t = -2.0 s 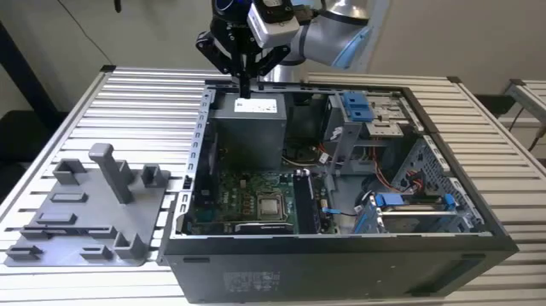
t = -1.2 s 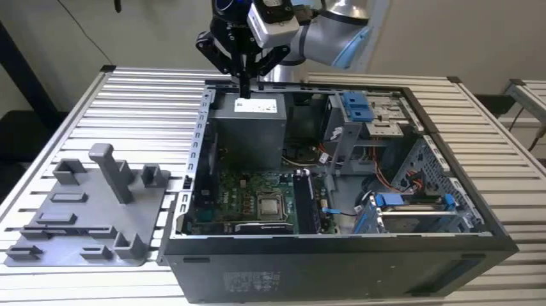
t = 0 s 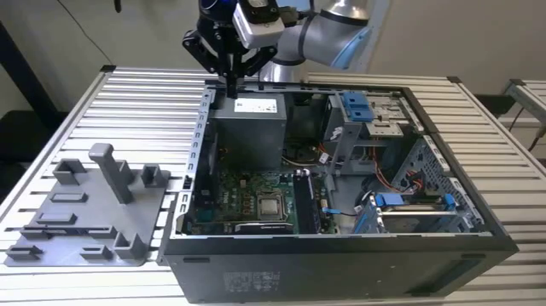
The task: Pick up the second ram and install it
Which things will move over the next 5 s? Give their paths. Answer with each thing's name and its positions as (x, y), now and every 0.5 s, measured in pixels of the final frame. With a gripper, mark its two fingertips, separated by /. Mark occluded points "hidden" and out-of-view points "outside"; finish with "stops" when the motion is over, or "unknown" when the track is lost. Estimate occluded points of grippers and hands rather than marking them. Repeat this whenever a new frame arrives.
gripper: (231, 95)/(230, 95) (224, 95)/(223, 95) (216, 95)/(216, 95) (209, 95)/(209, 95) (201, 95)/(200, 95) (193, 95)/(192, 95) (185, 95)/(185, 95) (177, 95)/(177, 95) (170, 95)/(169, 95) (162, 95)/(162, 95) (153, 95)/(153, 95)

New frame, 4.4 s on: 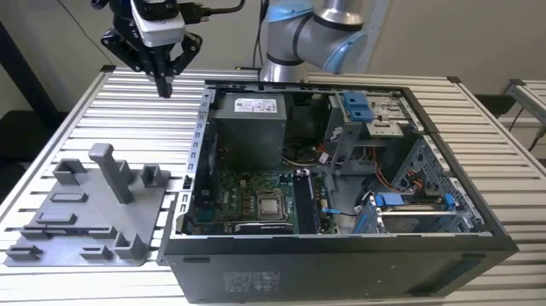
gripper: (164, 95)/(163, 95) (155, 95)/(155, 95) (147, 95)/(146, 95) (138, 95)/(137, 95) (128, 95)/(128, 95) (118, 95)/(118, 95) (108, 95)/(107, 95) (97, 95)/(97, 95) (87, 95)/(86, 95) (77, 95)/(76, 95) (67, 95)/(67, 95)

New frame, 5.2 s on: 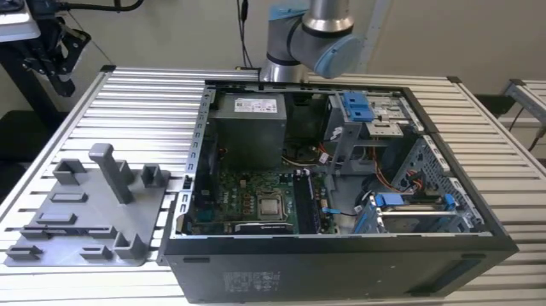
gripper: (64, 95)/(63, 95) (58, 95)/(58, 95) (57, 95)/(57, 95) (55, 97)/(55, 97) (51, 102)/(50, 102) (45, 109)/(44, 109) (38, 117)/(37, 117) (30, 125)/(30, 125) (23, 134)/(22, 134) (16, 141)/(16, 141) (11, 146)/(11, 146)

